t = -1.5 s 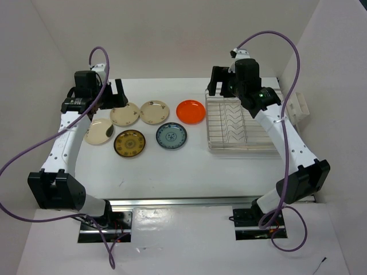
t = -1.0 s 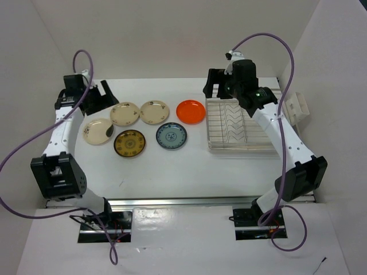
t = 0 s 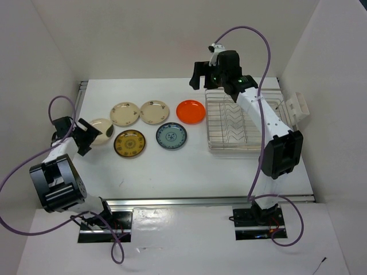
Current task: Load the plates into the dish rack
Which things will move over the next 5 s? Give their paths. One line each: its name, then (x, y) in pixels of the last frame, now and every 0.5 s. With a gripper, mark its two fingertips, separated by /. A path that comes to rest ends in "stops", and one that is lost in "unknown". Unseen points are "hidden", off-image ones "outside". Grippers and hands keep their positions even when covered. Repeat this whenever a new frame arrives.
cream plate with dark patch: (99, 131) (101, 128) (104, 126) (105, 111) (136, 104) (156, 107) (168, 103) (209, 89) (227, 87) (228, 92) (230, 95)
cream floral plate: (124, 114) (126, 111) (128, 109) (130, 106) hidden (130, 106) stops
robot's left gripper: (90, 147)/(100, 133) (92, 146)/(98, 134) (94, 136)/(94, 136) (89, 114)/(89, 114) (122, 102)/(122, 102) (141, 101)/(141, 101) (136, 96)/(148, 99) (116, 90)/(131, 90) (107, 94)/(123, 93) stops
robot's right gripper: (190, 83)/(207, 81) (188, 81)/(205, 79) (185, 82)/(202, 79) (174, 84)/(187, 82) (162, 86)/(172, 84) (159, 106)/(164, 102) (174, 97)/(175, 96) (233, 78)/(234, 77) (233, 83)/(233, 82) (234, 88)/(234, 86) (237, 90)/(238, 89)

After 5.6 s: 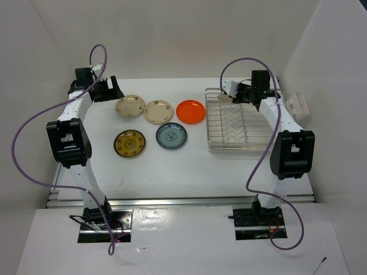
cream floral plate: (130, 106) (130, 106) (131, 106) (133, 106) (137, 101) (142, 89) (160, 97) (164, 100) (195, 77) (226, 92) (234, 99)
robot's left gripper: (109, 98)/(123, 96) (114, 108)/(127, 103) (115, 112)/(124, 105) (119, 108)/(123, 105) (123, 108)/(123, 108) (126, 85)/(126, 85) (148, 89)/(148, 89) (148, 90)/(153, 92) (137, 85)/(147, 89) (129, 87)/(139, 88) (131, 90)/(141, 90)
robot's right gripper: (238, 94)/(238, 92) (233, 87)/(244, 73) (213, 82)/(224, 73) (188, 87)/(196, 81) (180, 82)/(189, 78) (171, 86)/(179, 82) (168, 91)/(172, 88) (173, 93)/(173, 93) (211, 60)/(211, 60) (234, 88)/(234, 88) (239, 86)/(239, 86)

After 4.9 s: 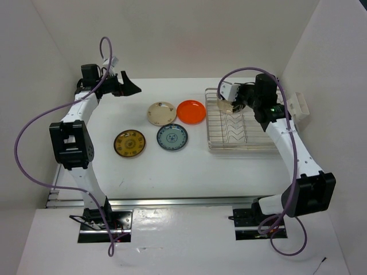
cream floral plate: (162, 113) (162, 113) (162, 113) (162, 113) (162, 113) (161, 113) (161, 113) (158, 113) (165, 104) (174, 104) (195, 99)
robot's left gripper: (131, 90)/(141, 90) (131, 92)/(141, 92) (131, 93)/(140, 92) (136, 96)/(147, 95) (141, 104)/(152, 102) (146, 113)/(155, 110) (150, 113)/(153, 111) (150, 112)/(150, 112) (143, 86)/(143, 86) (161, 94)/(161, 94) (146, 87)/(154, 91)
robot's right gripper: (239, 86)/(239, 86) (240, 85)/(240, 85) (241, 87)/(241, 87) (237, 93)/(237, 93) (230, 94)/(236, 82) (219, 82)/(232, 73) (209, 87)/(219, 81) (193, 85)/(203, 79) (175, 92)/(182, 88) (173, 95)/(174, 95) (199, 80)/(200, 79)

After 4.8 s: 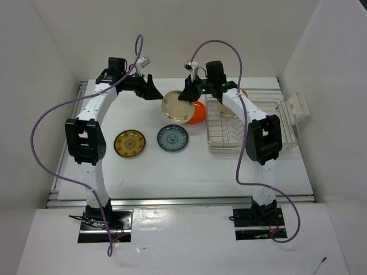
cream floral plate: (178, 107) (222, 88) (235, 101) (233, 104) (232, 105) (232, 108) stops
orange plate: (192, 112) (192, 112) (192, 112) (192, 112) (192, 112) (192, 112) (192, 112) (192, 112) (192, 112) (192, 112) (185, 110)
robot's left gripper: (155, 93)/(163, 97) (137, 84)/(147, 88) (139, 91)/(150, 93) (139, 93)/(150, 94) (139, 93)/(150, 94) (139, 93)/(150, 94) (139, 94)/(149, 95) (156, 106)/(166, 105) (172, 114)/(182, 108) (181, 112)/(186, 108) (182, 112)/(182, 112)
robot's right gripper: (179, 97)/(179, 97) (234, 69)/(235, 67) (237, 98)/(237, 96) (236, 96)/(237, 94) (234, 96)/(234, 94) (234, 103)/(234, 101) (230, 106)/(231, 100) (223, 91)/(232, 77) (215, 95)/(228, 88) (218, 95)/(232, 91) (216, 96)/(231, 93)

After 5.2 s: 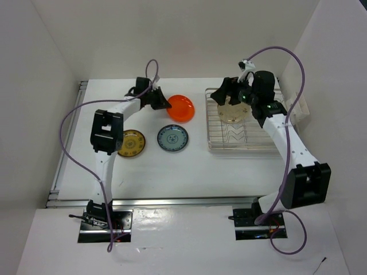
orange plate: (180, 108) (171, 95) (178, 96) (189, 89) (222, 104) (233, 107) (232, 107) (230, 109) (235, 106) (235, 113) (235, 114)
robot's left gripper: (170, 106)/(170, 106) (163, 90)/(163, 90) (172, 92)/(172, 92) (162, 91)/(168, 96) (130, 82)/(143, 86) (131, 88)/(144, 91) (129, 90)/(142, 93) (130, 93)/(142, 95) stops
robot's right gripper: (211, 95)/(224, 92) (193, 97)/(201, 93) (185, 100)/(188, 98) (196, 81)/(197, 80) (234, 88)/(235, 86) (244, 100)/(245, 98) (241, 101)/(241, 99) (236, 104)/(236, 103) (244, 98)/(245, 96) (245, 109)/(245, 107) (244, 109)/(245, 108)

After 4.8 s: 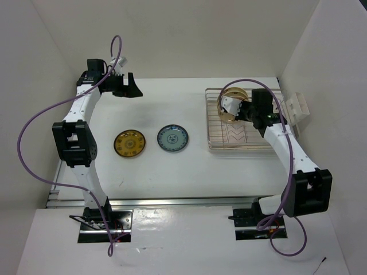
blue patterned plate: (173, 138) (173, 138) (173, 138) (173, 138) (174, 137) (175, 125) (176, 114) (193, 115) (224, 115) (233, 115) (232, 117)
robot's left gripper: (130, 93)/(142, 94) (131, 94)/(142, 95) (139, 106)/(150, 107) (157, 137)/(166, 136) (160, 138)/(163, 137) (163, 129)/(163, 129) (165, 102)/(165, 102) (163, 105)/(169, 112) (136, 92)/(148, 96) (129, 98)/(142, 100) (127, 101)/(140, 102)
robot's right gripper: (246, 110)/(246, 108) (242, 111)/(243, 109) (234, 97)/(242, 84) (222, 91)/(237, 82) (213, 101)/(225, 98) (199, 102)/(210, 98) (186, 111)/(195, 106) (184, 107)/(185, 106) (226, 103)/(227, 102) (242, 110)/(243, 108) (240, 106)/(240, 105)

